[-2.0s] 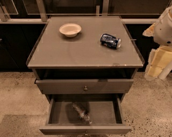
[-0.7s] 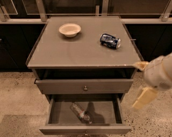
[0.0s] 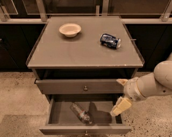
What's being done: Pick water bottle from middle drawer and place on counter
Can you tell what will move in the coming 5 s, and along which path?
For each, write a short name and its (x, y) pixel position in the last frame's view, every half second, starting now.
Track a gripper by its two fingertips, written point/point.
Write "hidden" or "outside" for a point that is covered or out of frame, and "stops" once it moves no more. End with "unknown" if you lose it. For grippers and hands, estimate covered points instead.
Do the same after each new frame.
robot gripper: (117, 80)/(112, 115) (117, 86)/(108, 119) (108, 90)/(98, 119) (102, 91)/(92, 118) (104, 91)/(92, 119) (94, 95)/(84, 121) (84, 98)/(76, 123) (84, 98)/(76, 122) (85, 99)/(75, 119) (85, 99)/(75, 117) (84, 101)/(73, 117)

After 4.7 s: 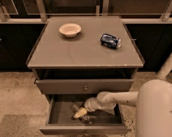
clear plastic water bottle: (81, 113) (80, 113) (81, 113) (82, 112) (83, 112) (84, 112) (90, 110) (96, 106) (99, 102) (102, 99) (104, 97)
robot gripper: (85, 100)/(74, 117) (84, 102)/(73, 117) (83, 104)/(74, 116) (83, 106)/(76, 115) (83, 107)/(77, 113) (85, 107)/(79, 114) (90, 104)/(83, 112) (95, 101)/(88, 109) (97, 96)/(91, 105) (100, 92)/(93, 102) (102, 90)/(95, 101)

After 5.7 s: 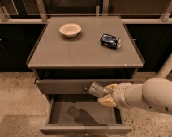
clear plastic water bottle: (107, 95) (107, 90) (106, 84) (100, 70) (95, 55) (90, 48) (88, 54) (87, 56) (87, 56) (86, 57) (85, 57)
robot gripper: (104, 88)/(98, 100) (103, 82)/(96, 95) (102, 76)/(95, 90) (97, 62)/(91, 77) (91, 48)/(87, 63) (86, 42)/(83, 56) (83, 47)/(80, 61) (82, 50)/(79, 63) (82, 50)/(78, 63) (82, 43)/(79, 67) (83, 36)/(80, 70)

